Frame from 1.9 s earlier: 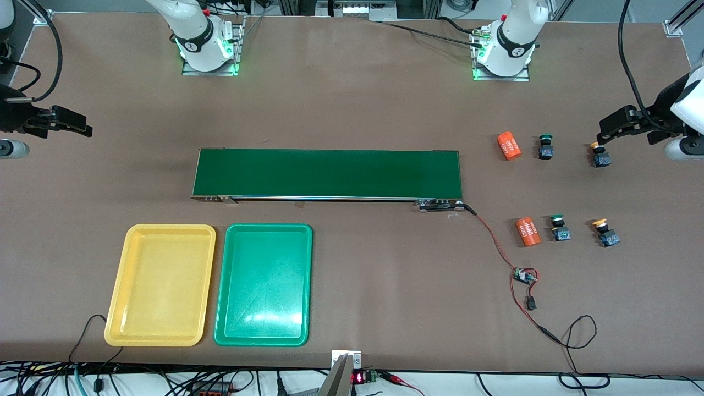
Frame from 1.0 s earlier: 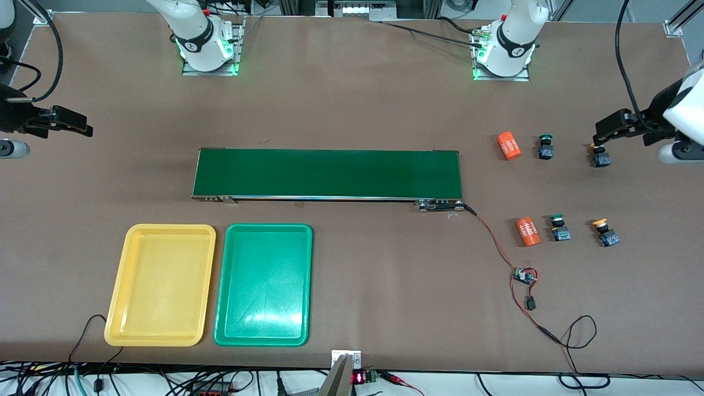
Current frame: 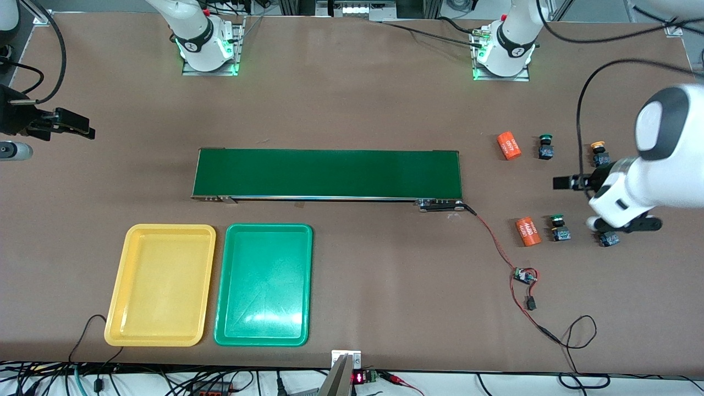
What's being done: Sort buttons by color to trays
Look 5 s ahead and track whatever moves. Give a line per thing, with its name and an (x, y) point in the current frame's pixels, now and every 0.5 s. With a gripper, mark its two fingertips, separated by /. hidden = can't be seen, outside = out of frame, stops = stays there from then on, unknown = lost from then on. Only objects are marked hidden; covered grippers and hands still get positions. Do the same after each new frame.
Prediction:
orange cylinder: (528, 231) (528, 231) (527, 230) (526, 230) (526, 230) (526, 231) (523, 233) (516, 216) hidden (444, 178) (439, 173)
robot's left gripper: (555, 184)/(593, 183) (529, 218)/(561, 215) (520, 239)/(550, 236) (513, 243)/(541, 239) (510, 239)/(538, 234) (512, 237)/(538, 232) (516, 235)/(530, 233) (509, 215)/(525, 219) (470, 188)/(477, 203) (451, 175)/(450, 191) (444, 166)/(442, 181)

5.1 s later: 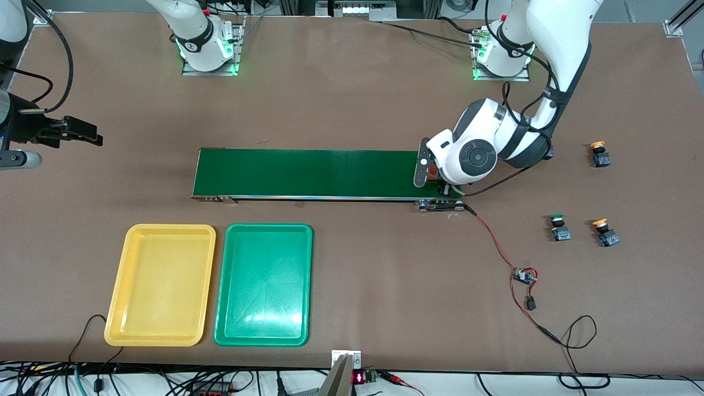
orange cylinder: (438, 172) (436, 172) (430, 172) (423, 172) (417, 172) (410, 172) (403, 172) (395, 172) (388, 172) (380, 172) (374, 172)
green push button: (560, 228) (560, 228) (560, 228) (560, 228) (560, 228) (559, 228) (555, 229) (547, 224) (509, 205) hidden hidden
robot's left gripper: (443, 164)/(440, 182) (482, 179)/(485, 211) (532, 196)/(554, 222) (535, 211)/(565, 217) (545, 222)/(573, 224) (551, 226)/(579, 226) (543, 230)/(566, 230) (539, 226)/(552, 227) (495, 198)/(508, 203) (446, 174)/(459, 179) (436, 173)/(449, 178)

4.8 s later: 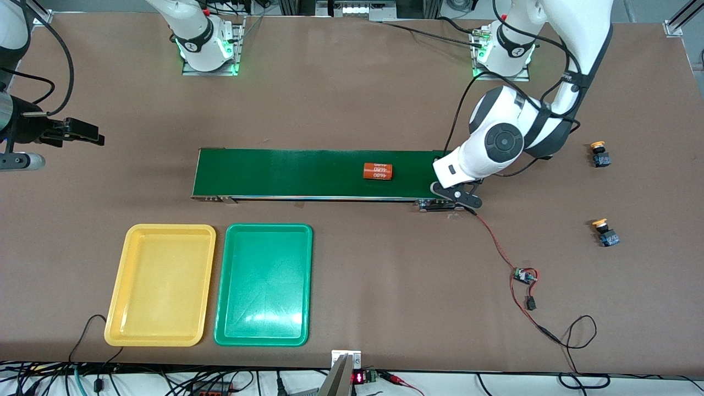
orange cylinder: (377, 172) (370, 172) (363, 171) (356, 171) (349, 171) (342, 171) (335, 171) (328, 171) (322, 171) (316, 171) (310, 171)
green push button: hidden hidden (432, 177) (428, 177) (421, 177) (414, 177) (407, 176) (401, 176) (394, 176) (388, 176) (382, 176)
yellow push button: (605, 232) (605, 232) (605, 232) (605, 232) (605, 232) (605, 232) (605, 232) (604, 233) (602, 233) (582, 226) (543, 213)
robot's left gripper: (441, 174)/(454, 179) (434, 174)/(447, 179) (450, 173)/(480, 183) (508, 181)/(539, 183) (565, 210)/(594, 205) (586, 226)/(613, 221) (600, 235)/(628, 230) (600, 240)/(627, 235) (597, 244)/(614, 241) (594, 246)/(607, 245) (573, 226)/(587, 229)
robot's right gripper: (63, 143)/(102, 142) (70, 141)/(108, 139) (72, 136)/(110, 134) (77, 133)/(115, 133) (102, 119)/(140, 118) (144, 120)/(181, 120) (193, 122)/(229, 125) (236, 131)/(269, 135) (258, 134)/(291, 132) (265, 138)/(297, 134) (273, 141)/(304, 137)

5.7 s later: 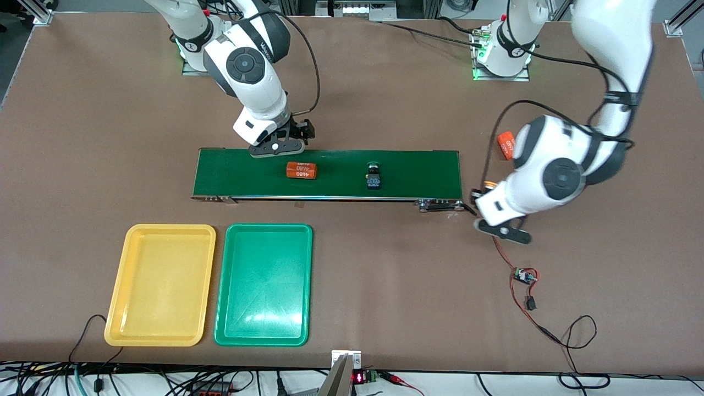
orange cylinder: (301, 171) (295, 171) (289, 170) (283, 169) (277, 169) (272, 169) (265, 169) (259, 169) (254, 169) (249, 169) hidden
green push button: (373, 176) (368, 176) (361, 176) (355, 176) (348, 176) (343, 176) (337, 176) (331, 176) (326, 178) (316, 191) (280, 221)
yellow push button: (487, 194) (447, 178) (440, 176) (435, 173) (431, 176) (424, 176) (418, 176) (412, 176) (407, 176) (400, 176) (395, 176)
robot's left gripper: (474, 204)/(488, 208) (436, 189)/(449, 192) (431, 188)/(444, 190) (426, 183)/(443, 185) (434, 184)/(465, 186) (500, 188)/(529, 186) (515, 167)/(542, 161) (509, 157)/(535, 151) (503, 149)/(528, 144) (499, 146)/(523, 141) (499, 146)/(514, 143)
robot's right gripper: (274, 146)/(305, 143) (275, 147)/(306, 145) (276, 146)/(307, 144) (289, 138)/(321, 137) (302, 143)/(333, 142) (311, 157)/(342, 157) (315, 163)/(344, 163) (312, 166)/(341, 166) (316, 171)/(336, 171) (317, 187)/(328, 187) (284, 215)/(295, 215)

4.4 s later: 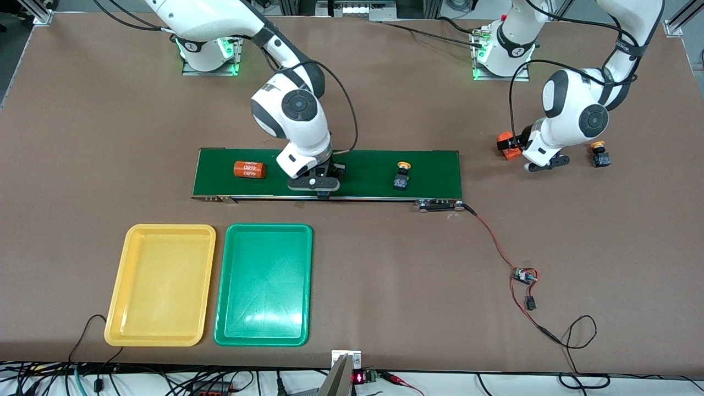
orange cylinder: (249, 169) hidden hidden hidden hidden hidden hidden hidden hidden (190, 174) (178, 174)
green push button: (323, 185) (287, 215) (263, 239) (250, 257) (249, 260) (248, 263) stops
yellow push button: (401, 176) (396, 176) (390, 176) (383, 176) (377, 176) (371, 175) (364, 175) (358, 175) (352, 175) (345, 175) (339, 175)
orange cylinder: (508, 145) (508, 146) (510, 160) (512, 183) (481, 179) (451, 175) (424, 172) (419, 172) (414, 173) (409, 174) (403, 174)
robot's left gripper: (500, 147)/(524, 142) (499, 146)/(515, 143) (501, 161)/(515, 159) (504, 180)/(520, 184) (455, 163)/(467, 175) (427, 160)/(433, 174) (427, 166)/(429, 180) (426, 162)/(429, 184) (469, 181)/(482, 209) (526, 192)/(548, 218) (547, 183)/(575, 200)
robot's right gripper: (320, 182)/(330, 182) (295, 207)/(306, 208) (247, 237)/(258, 237) (246, 252)/(257, 252) (246, 256)/(258, 256) (240, 255)/(266, 255) (243, 249)/(270, 249) (258, 223)/(285, 224) (270, 192)/(298, 197) (299, 168)/(328, 173) (303, 167)/(334, 172)

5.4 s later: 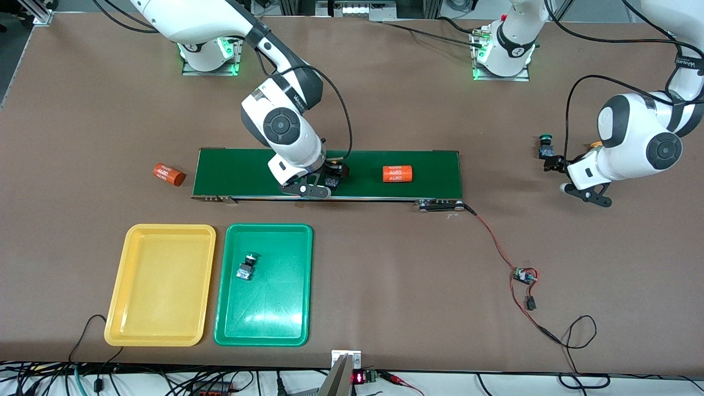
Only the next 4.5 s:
yellow push button: (334, 175) (329, 175) (323, 175) (315, 179) (287, 188) (218, 208) (165, 236) (144, 262) (145, 270) (145, 272)
orange cylinder: (397, 174) (391, 174) (385, 174) (379, 174) (373, 174) (367, 174) (361, 174) (354, 174) (348, 173) (342, 173)
green push button: (546, 146) (546, 146) (546, 146) (544, 146) (539, 152) (531, 169) hidden hidden hidden hidden
robot's left gripper: (547, 169)/(574, 180) (541, 156)/(567, 164) (535, 147)/(559, 154) (529, 146)/(552, 152) (535, 147)/(545, 150) (538, 173)/(549, 178) (496, 177)/(509, 183) (440, 169)/(452, 173) (425, 170)/(437, 173) (416, 174)/(441, 182)
robot's right gripper: (310, 173)/(339, 177) (313, 174)/(341, 178) (309, 177)/(333, 182) (309, 184)/(321, 187) (292, 191)/(304, 193) (215, 217)/(229, 218) (144, 246)/(160, 246) (131, 273)/(145, 273) (132, 276)/(152, 275) (129, 274)/(158, 272)

